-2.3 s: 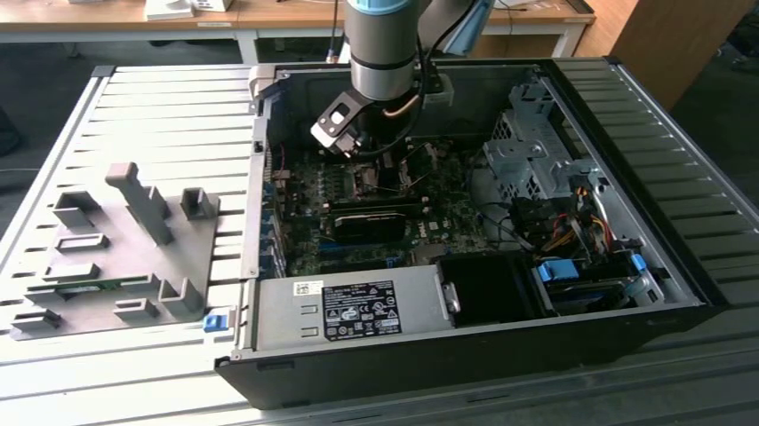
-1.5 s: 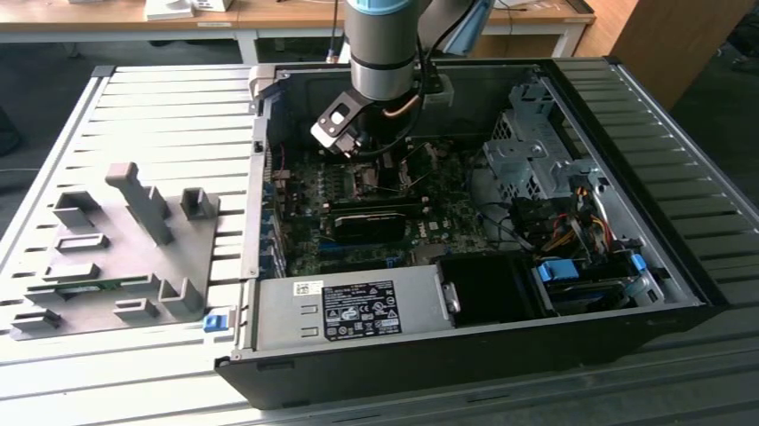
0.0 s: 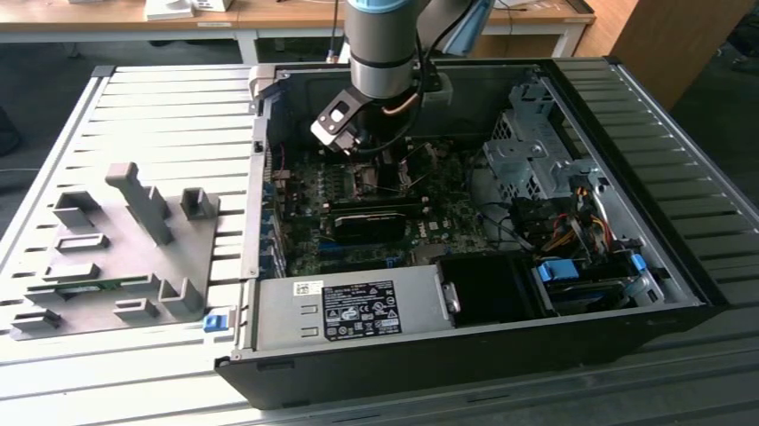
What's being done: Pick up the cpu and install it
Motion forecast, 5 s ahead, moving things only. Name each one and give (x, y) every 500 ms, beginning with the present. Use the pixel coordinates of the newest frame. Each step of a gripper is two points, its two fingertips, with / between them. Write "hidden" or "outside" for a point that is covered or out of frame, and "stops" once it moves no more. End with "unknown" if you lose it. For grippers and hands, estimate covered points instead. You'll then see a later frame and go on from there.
gripper: (385, 196)/(380, 169) (385, 196)/(380, 169) (385, 196)/(380, 169) (385, 194)/(381, 167) (386, 191)/(381, 165) (385, 188)/(382, 170) (384, 183)/(383, 176) stops

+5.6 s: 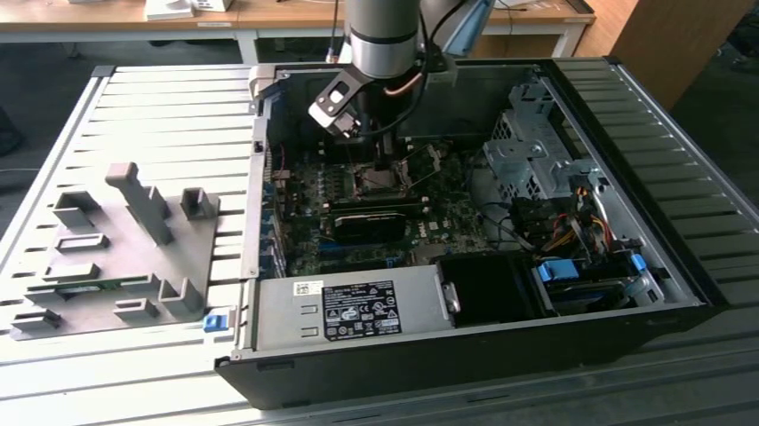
gripper: (384, 174)/(384, 174) (384, 170)/(384, 170) (384, 166)/(384, 165) (385, 159)/(384, 159) (385, 149)/(385, 149) (386, 150)/(385, 150) (390, 152)/(390, 151) (400, 154)/(400, 153) (409, 156)/(409, 156) (414, 157)/(414, 156) (420, 157)/(420, 157)

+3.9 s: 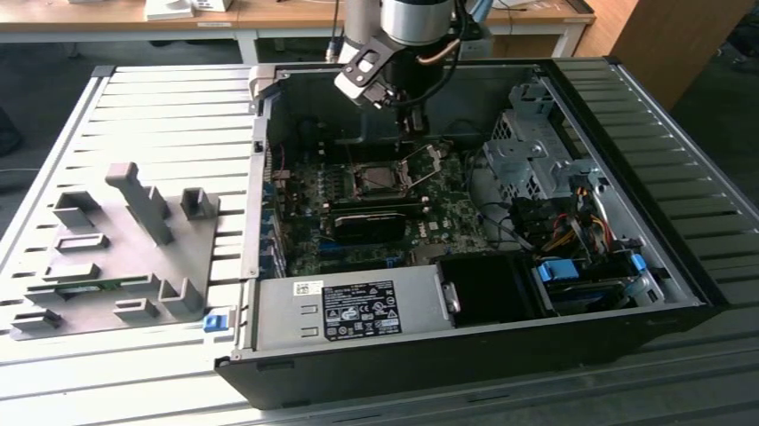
gripper: (407, 156)/(407, 155) (414, 157)/(414, 156) (419, 157)/(418, 157) (427, 158)/(427, 157) (433, 157)/(433, 157) (439, 156)/(439, 155) (443, 155)/(443, 155) (447, 155)/(447, 155) (451, 156)/(451, 155) stops

